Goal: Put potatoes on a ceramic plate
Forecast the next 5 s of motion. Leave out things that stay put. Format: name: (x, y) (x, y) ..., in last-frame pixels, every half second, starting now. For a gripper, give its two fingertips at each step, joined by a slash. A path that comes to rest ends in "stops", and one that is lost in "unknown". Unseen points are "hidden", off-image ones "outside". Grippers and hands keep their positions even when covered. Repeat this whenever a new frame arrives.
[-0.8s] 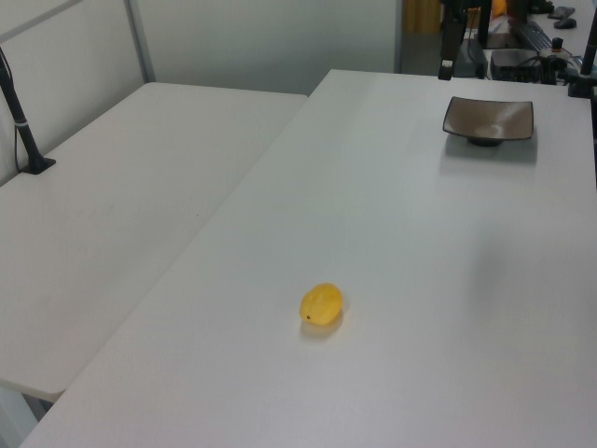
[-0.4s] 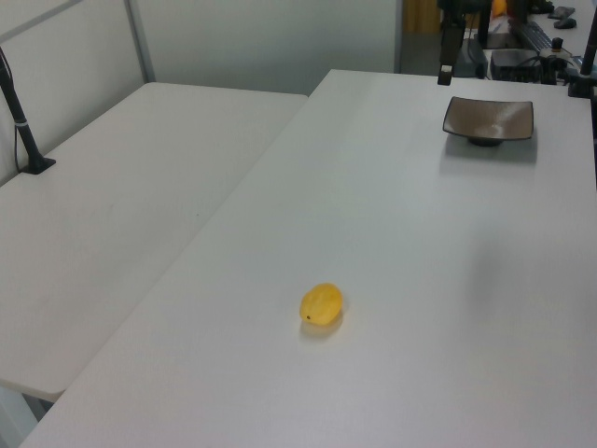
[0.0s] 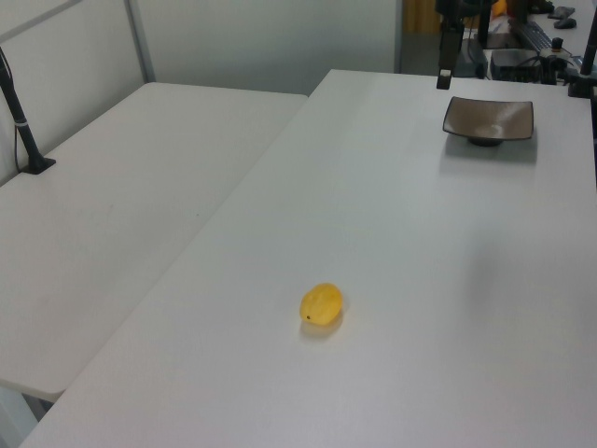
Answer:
yellow potato: (321, 304) (321, 304) (321, 304) (321, 304) (321, 304) (321, 304) (321, 304) (321, 304) (321, 304) (319, 303) (314, 289)
gripper: (446, 73)/(442, 89) (442, 88)/(440, 105) (441, 103)/(433, 122) (436, 120)/(414, 137) (422, 163)/(385, 179) (401, 221)/(350, 231) (364, 272)/(312, 266) (345, 300)/(296, 288) (341, 313)/(293, 301) (332, 316)/(299, 307) (331, 314)/(299, 305)

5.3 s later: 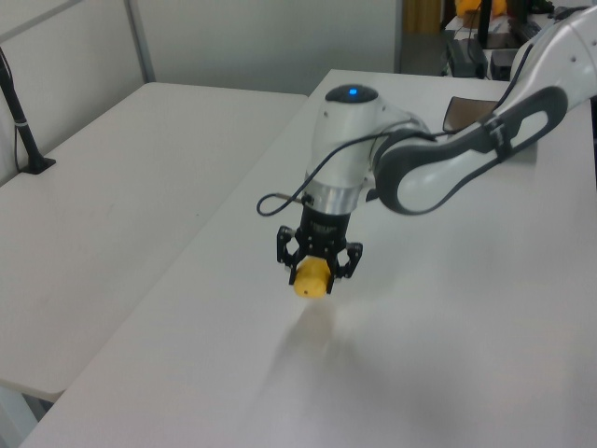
yellow potato: (312, 277) (338, 216) (368, 149) (414, 83) (452, 53) (484, 53) (483, 85) (482, 113) (484, 122) stops
gripper: (327, 292)/(293, 283) (354, 230)/(320, 230) (383, 152)/(359, 160) (426, 82)/(417, 94) (459, 56)/(459, 67) (491, 53)/(497, 62) (487, 84)/(491, 96) (486, 114)/(491, 126) (484, 109)/(492, 128) (488, 65)/(494, 83) (503, 26)/(502, 39)

